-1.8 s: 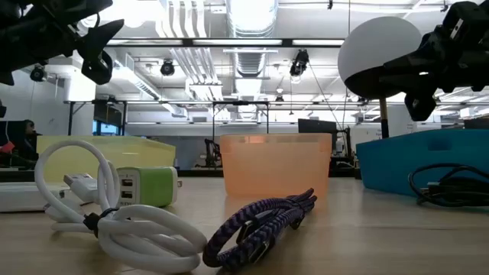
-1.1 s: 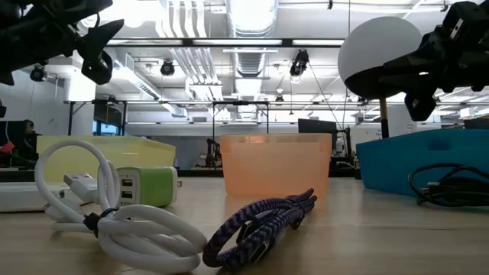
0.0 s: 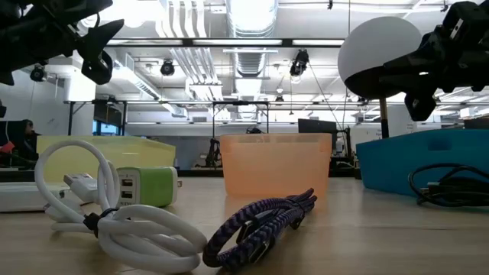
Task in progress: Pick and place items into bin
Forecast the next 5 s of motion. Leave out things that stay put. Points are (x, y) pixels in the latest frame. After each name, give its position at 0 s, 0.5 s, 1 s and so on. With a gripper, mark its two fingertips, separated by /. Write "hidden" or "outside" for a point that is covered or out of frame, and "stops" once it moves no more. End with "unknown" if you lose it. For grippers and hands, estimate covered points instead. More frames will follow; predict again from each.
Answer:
robot's left gripper: (126, 25)/(116, 10) (126, 25)/(116, 10) (126, 25)/(116, 10) outside outside outside outside outside stops
robot's right gripper: (381, 69)/(378, 80) (381, 69)/(378, 80) (385, 38)/(380, 52) (338, 32)/(338, 48) (251, 20)/(254, 32) (209, 18)/(215, 38) (228, 74)/(210, 87) (161, 116)/(140, 123) (156, 163)/(133, 158) (159, 197)/(136, 187) (152, 192)/(137, 188)

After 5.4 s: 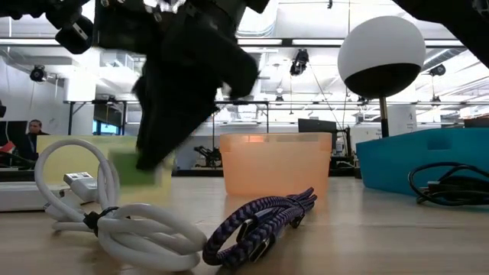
green and white USB charger: (136, 167) (159, 99) (204, 101) (249, 104) (272, 120) (265, 149) hidden hidden hidden hidden hidden
robot's left gripper: outside (99, 2)/outside (99, 2)/outside (99, 1)/outside (99, 1)/outside (99, 1)/outside outside outside outside (73, 12)/outside outside
robot's right gripper: (142, 167)/(137, 164) (161, 99)/(167, 105) (168, 98)/(178, 105) (254, 69)/(259, 76) (276, 136)/(277, 136) (265, 131)/(266, 131) (266, 121)/(265, 123) (209, 98)/(210, 111) (122, 100)/(149, 120) (102, 49)/(158, 96) (178, 85)/(205, 99)

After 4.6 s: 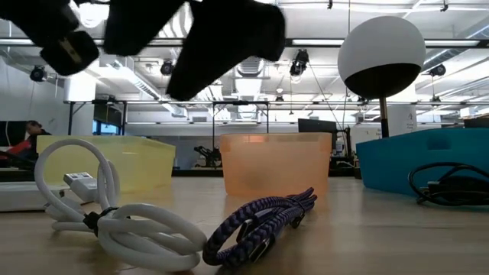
coiled white USB cable: (118, 212) (118, 212) (112, 216) (105, 221) (99, 225) (129, 222) (156, 216) (163, 213) stops
white 20W power adapter: hidden hidden hidden hidden (17, 208) (28, 210) (32, 210) (32, 210) (30, 211) (27, 213) (48, 215)
flat white box: (37, 198) (37, 198) (43, 197) (49, 196) (55, 196) (73, 194) (73, 194) (73, 194) (73, 194) (74, 194) (78, 194)
robot's left gripper: (63, 15)/(53, 3) outside outside outside outside outside outside outside outside outside outside
robot's right gripper: (124, 58)/(173, 98) (181, 88)/(201, 98) (19, 93)/(27, 97) (40, 130)/(47, 132) (63, 186)/(75, 186) (93, 221)/(110, 217) (206, 193)/(210, 183) (106, 119)/(121, 119) (110, 200)/(123, 196) (82, 195)/(99, 192) outside/(5, 77)

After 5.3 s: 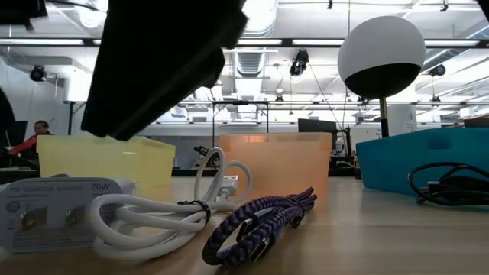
white 20W power adapter: (61, 216) (61, 216) (61, 216) (63, 217) (65, 218) (102, 149) (161, 34) (261, 87) (271, 149) hidden hidden
robot's right gripper: (94, 134)/(109, 138) (76, 139)/(112, 138) (33, 183)/(93, 170) (51, 206)/(104, 189) (56, 210)/(98, 197) (75, 184)/(104, 182) (155, 28)/(178, 49) (261, 91)/(264, 92) (271, 136)/(269, 134) (304, 79)/(265, 82) (346, 154)/(269, 143)

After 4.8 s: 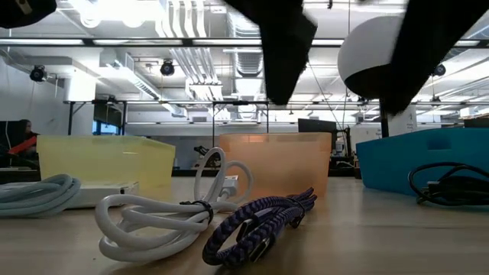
coiled white USB cable: (171, 211) (174, 211) (184, 211) (186, 210) (165, 207) (139, 203) (128, 201) stops
purple braided cable: (259, 228) (259, 228) (259, 228) (259, 228) (227, 166) (186, 88) (144, 31) (130, 26) (124, 27) (120, 35) (107, 56)
robot's left gripper: outside outside outside outside outside outside outside outside outside (67, 32)/(68, 13) (72, 59)/(77, 41)
robot's right gripper: (366, 119)/(275, 111) (304, 185)/(251, 178) (335, 224)/(285, 213) (321, 221)/(269, 209) (310, 240)/(275, 230) (256, 206)/(256, 206) (119, 8)/(119, 9) (120, 18)/(120, 18) (123, 24)/(123, 24) (114, 32)/(114, 32) (111, 52)/(111, 52)

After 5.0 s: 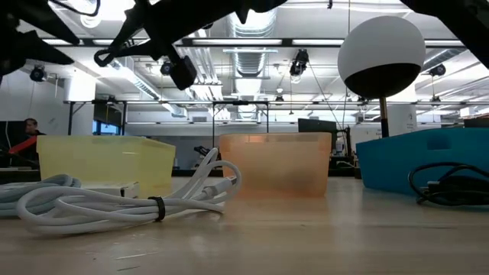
coiled white USB cable: (128, 201) (128, 201) (128, 201) (128, 201) (128, 201) (128, 201) (128, 201) (130, 202) (134, 191) (121, 119) (125, 73)
purple braided cable: (107, 56) (114, 94) (114, 128) hidden hidden hidden hidden hidden hidden hidden hidden
robot's left gripper: (72, 59)/(77, 41) (72, 66)/(76, 49) (70, 73)/(74, 56) (70, 73)/(74, 56) (63, 66)/(65, 47) (61, 67)/(62, 47) (58, 65)/(59, 43) (58, 67)/(59, 45) (59, 66)/(60, 45) (62, 66)/(63, 44) (64, 56)/(64, 37)
robot's right gripper: (111, 52)/(111, 52) (120, 92)/(120, 92) (121, 126)/(122, 128) (104, 95)/(121, 113) (160, 93)/(174, 99) (205, 99)/(177, 102) (111, 162)/(105, 156) (150, 229)/(142, 213) (165, 242)/(161, 236) (96, 118)/(98, 119) (112, 81)/(114, 83)

